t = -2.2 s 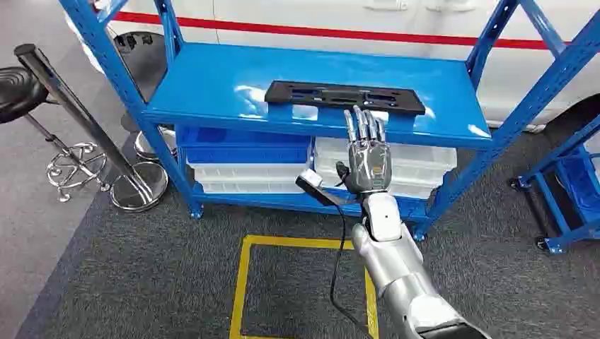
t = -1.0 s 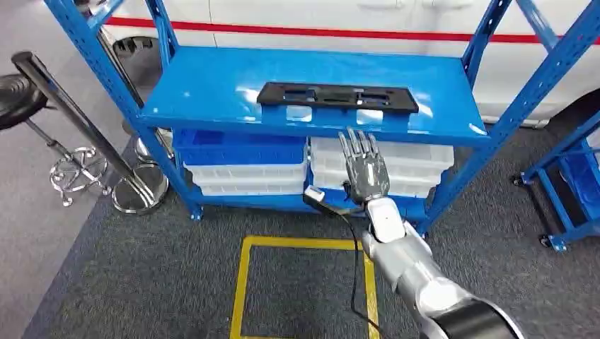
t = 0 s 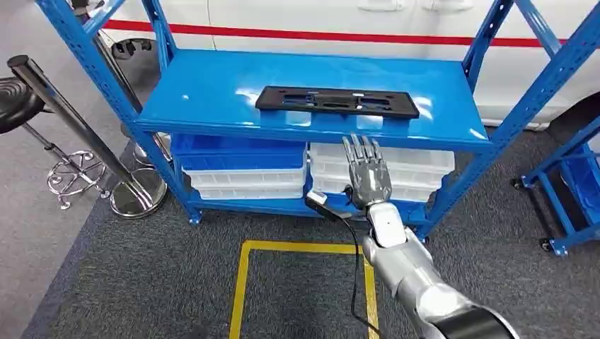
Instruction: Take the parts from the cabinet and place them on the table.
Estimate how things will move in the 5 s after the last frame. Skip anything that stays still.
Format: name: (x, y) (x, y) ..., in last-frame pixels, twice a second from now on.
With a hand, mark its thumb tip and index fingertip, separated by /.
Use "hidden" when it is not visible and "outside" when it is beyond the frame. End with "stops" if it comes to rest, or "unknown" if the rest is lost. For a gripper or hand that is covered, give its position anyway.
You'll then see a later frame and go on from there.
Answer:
black plastic license plate holder: (337, 102) (337, 112) (338, 122) (344, 138) (343, 148) (342, 159) (341, 169) (345, 169) (348, 168) (348, 171) (331, 183)
five-fingered robot hand: (347, 187)/(344, 138) (347, 188)/(345, 138) (347, 188)/(346, 139) (344, 186)/(343, 133) (346, 187)/(346, 135) (348, 187)/(349, 136) (351, 187)/(352, 138) (353, 183)/(353, 143) (355, 179)/(354, 149) (355, 176)/(354, 152) (347, 171)/(342, 146)

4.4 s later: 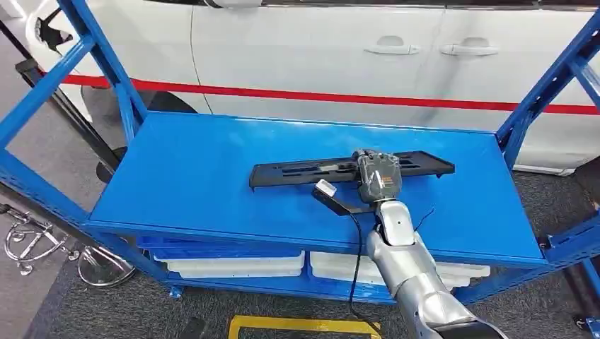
black plastic license plate holder: (352, 169) (334, 180) (317, 192) (327, 224) (332, 251) (319, 254) (316, 256) (312, 256) (309, 256) (309, 262) (307, 270)
five-fingered robot hand: (357, 177)/(356, 154) (349, 172)/(345, 147) (340, 167)/(333, 140) (353, 197)/(347, 174) (361, 220)/(356, 201) (353, 218)/(347, 202) (349, 217)/(342, 202) (348, 216)/(340, 201) (346, 214)/(338, 199) (342, 223)/(334, 212) (338, 236)/(328, 225)

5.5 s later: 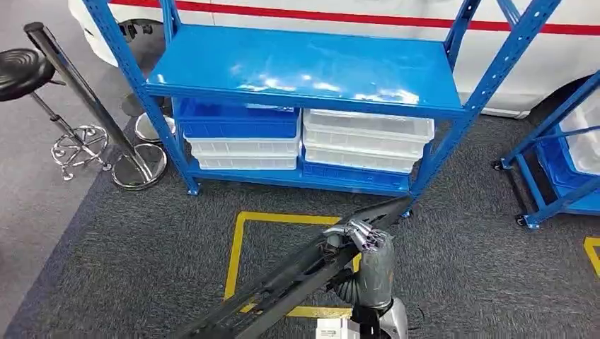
black plastic license plate holder: (300, 273) (302, 270) (288, 263) (278, 260) (272, 260) (263, 262) (250, 265) stops
five-fingered robot hand: (331, 243)/(322, 232) (322, 243)/(312, 233) (293, 236)/(283, 227) (278, 236)/(268, 226) (270, 237)/(259, 228) (259, 239)/(248, 231) (242, 244)/(231, 236) (236, 250)/(224, 243) stops

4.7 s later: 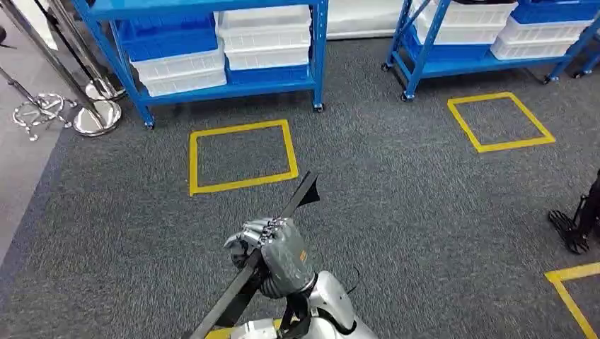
hand of person in black shirt: outside outside outside outside outside outside outside (461, 106)/(460, 116) (426, 129)/(427, 140) (388, 115)/(390, 127) (349, 92)/(351, 105)

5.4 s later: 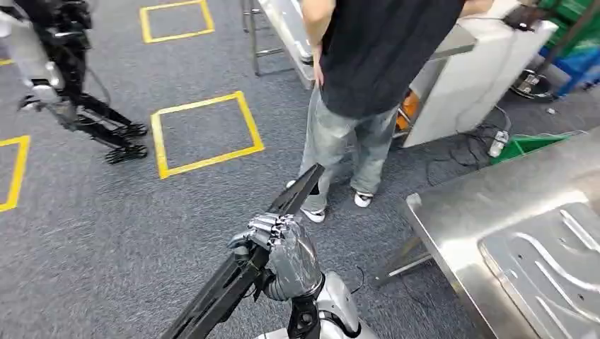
black plastic license plate holder: (245, 262) (245, 264) (251, 269) (253, 269) (255, 269) (259, 267) (281, 264) (316, 251) (420, 195) (514, 123) (577, 51)
five-fingered robot hand: (240, 250)/(229, 244) (241, 251)/(231, 244) (252, 254)/(243, 247) (258, 256)/(249, 248) (263, 257)/(253, 248) (267, 253)/(257, 243) (294, 239)/(284, 229) (339, 217)/(329, 207) (438, 171)/(431, 154) outside outside
hand of person in black shirt: (318, 73)/(320, 87) outside (180, 9)/(172, 5) outside outside outside outside outside outside outside outside
left hand of person in white shirt: outside outside outside outside (541, 40)/(544, 51) (468, 16)/(466, 28) (412, 9)/(410, 19) (374, 6)/(373, 15) (369, 6)/(368, 15) (366, 6)/(365, 14) (360, 5)/(359, 13)
right hand of person in white shirt: outside outside outside outside (549, 50)/(539, 57) (478, 22)/(470, 29) (422, 13)/(415, 20) (384, 7)/(379, 15) (380, 7)/(375, 14) (377, 6)/(372, 13) (370, 4)/(365, 11)

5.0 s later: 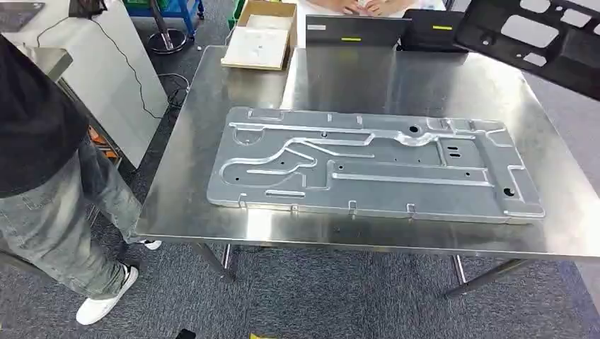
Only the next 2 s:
black plastic license plate holder: (577, 51) (485, 140) (443, 186) (442, 188) (445, 182)
left hand of person in white shirt: (360, 5)/(359, 13) (347, 5)/(347, 15) (346, 7)/(345, 17) (345, 7)/(344, 17) (350, 7)/(349, 16)
right hand of person in white shirt: (370, 4)/(365, 11) (358, 5)/(352, 13) (356, 8)/(351, 16) (355, 8)/(349, 16) (360, 7)/(354, 14)

